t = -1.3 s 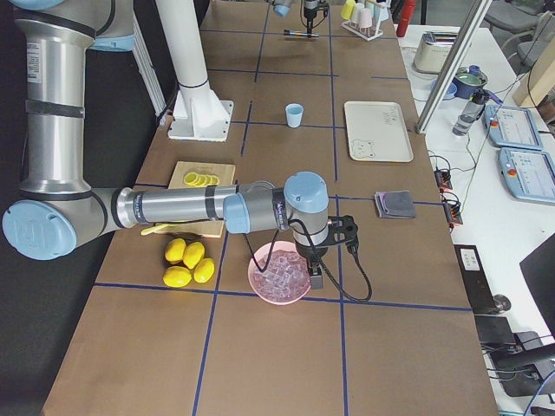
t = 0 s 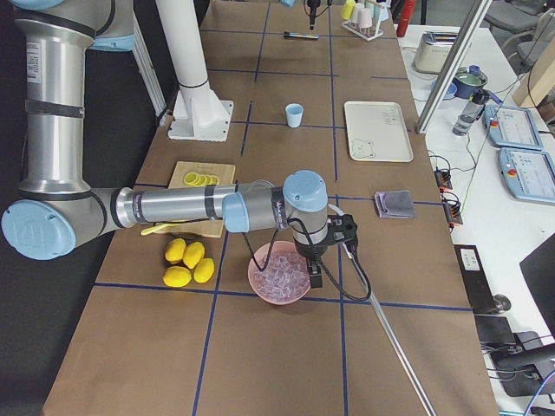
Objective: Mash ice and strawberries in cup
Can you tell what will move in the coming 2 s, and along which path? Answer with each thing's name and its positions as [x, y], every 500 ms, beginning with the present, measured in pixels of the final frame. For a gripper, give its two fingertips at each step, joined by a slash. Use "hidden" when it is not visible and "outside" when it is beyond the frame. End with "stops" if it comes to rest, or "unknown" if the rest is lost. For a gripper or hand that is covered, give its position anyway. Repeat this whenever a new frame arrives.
robot's left gripper: [311, 22]/[310, 30] [316, 0]/[314, 9] outside stops
robot's right gripper: [313, 254]/[317, 284] [312, 254]/[316, 284] [308, 254]/[311, 285] [300, 258]/[301, 289] [299, 259]/[299, 291]

